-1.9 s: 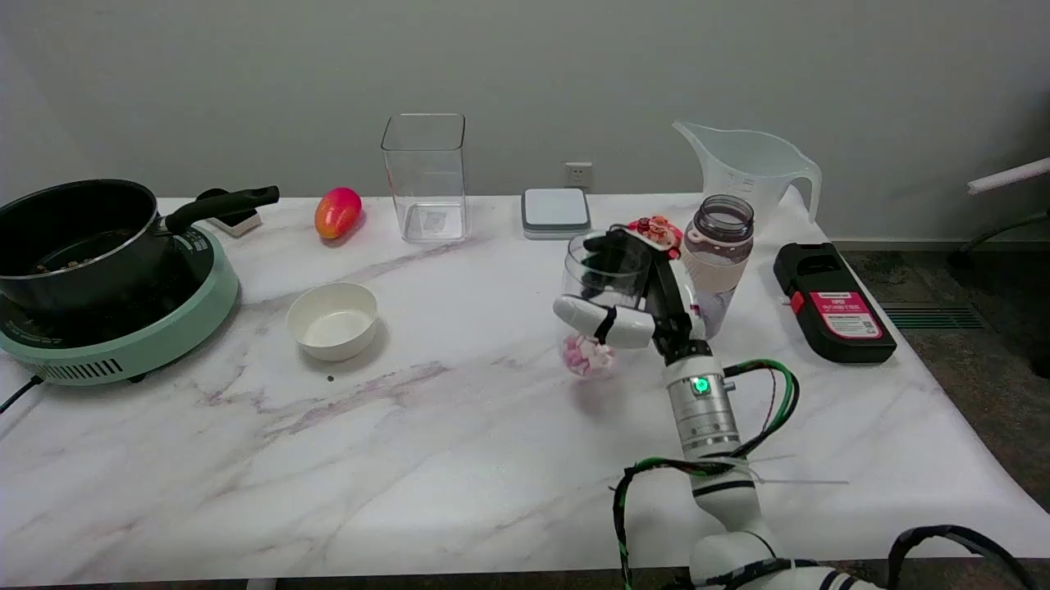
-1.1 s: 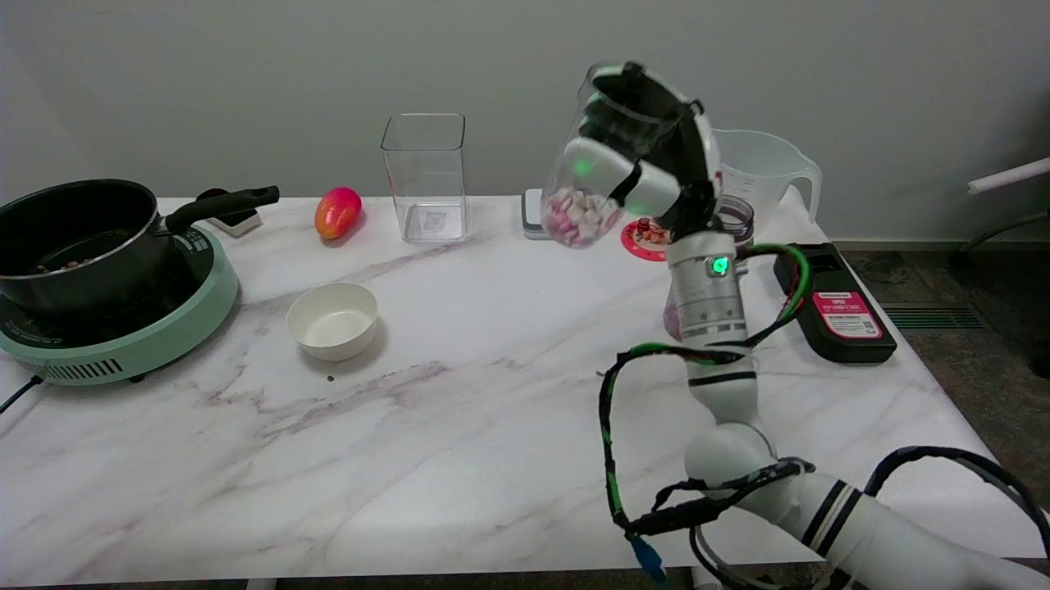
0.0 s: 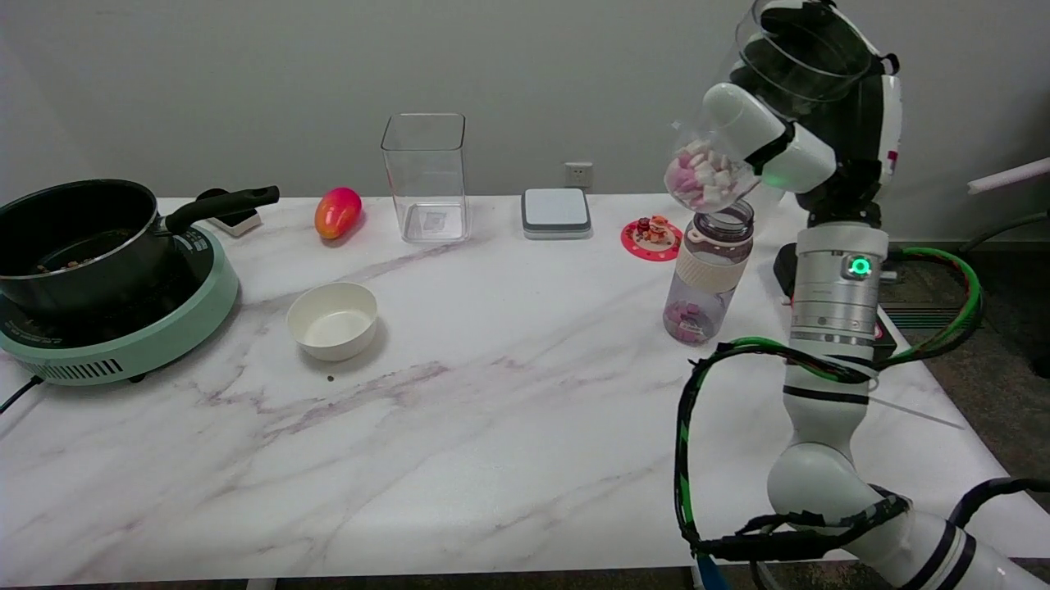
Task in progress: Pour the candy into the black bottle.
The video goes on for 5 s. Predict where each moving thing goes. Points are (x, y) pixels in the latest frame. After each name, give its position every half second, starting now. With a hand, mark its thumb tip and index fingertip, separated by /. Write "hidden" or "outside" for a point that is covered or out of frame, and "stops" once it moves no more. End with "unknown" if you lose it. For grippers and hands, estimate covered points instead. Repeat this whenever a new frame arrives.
clear plastic cup: (763, 105) (796, 121) (852, 140) (874, 159) (872, 179) (871, 198) (855, 196) (841, 186) (826, 174) (811, 168) (801, 166)
pink and white candy: (701, 175) (735, 193) (794, 209) (835, 222) (865, 234) (896, 246) (895, 232) (886, 210) (868, 188) (845, 177) (829, 174)
white five-fingered robot hand: (710, 98)/(765, 18) (740, 115)/(802, 41) (790, 133)/(859, 64) (811, 159)/(874, 90) (811, 190)/(862, 117) (812, 221)/(850, 144) (807, 232)/(822, 149) (801, 230)/(797, 143) (794, 223)/(776, 132) (789, 218)/(757, 131) (787, 216)/(745, 133)

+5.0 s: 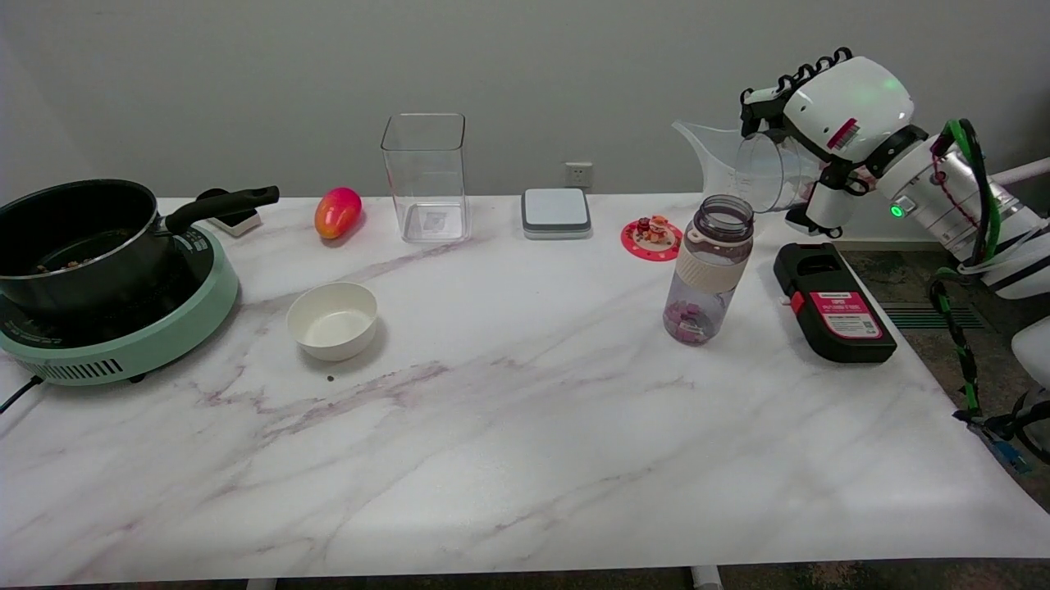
clear plastic cup: (801, 166) (799, 164) (801, 161) (786, 155) (771, 149) (767, 149) (767, 147) (769, 147) stops
pink and white candy: (829, 174) (824, 172) (824, 169) (807, 165) (791, 161) (785, 162) (781, 163) (771, 167) (762, 175) (754, 183) (732, 217)
white five-fingered robot hand: (787, 216)/(745, 133) (791, 213)/(743, 133) (792, 208)/(745, 129) (779, 202)/(735, 127) (766, 195)/(725, 125) (762, 195)/(721, 126) (763, 194)/(722, 125) (768, 195)/(725, 126) (773, 200)/(728, 131) (778, 205)/(730, 136) (782, 208)/(733, 139)

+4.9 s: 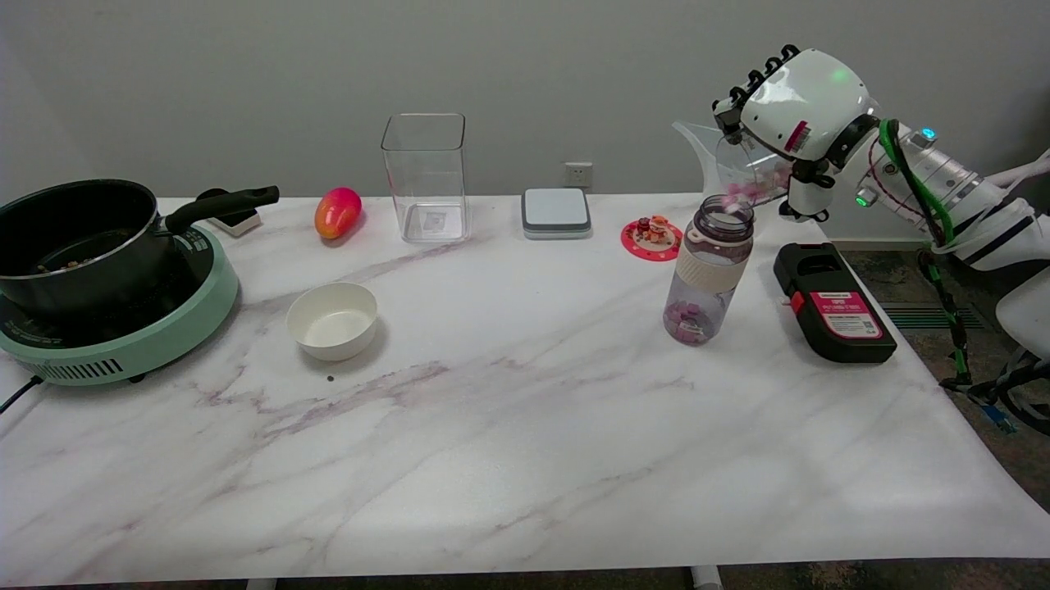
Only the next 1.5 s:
pink and white candy: (740, 198) (702, 294) (693, 314) (692, 315)

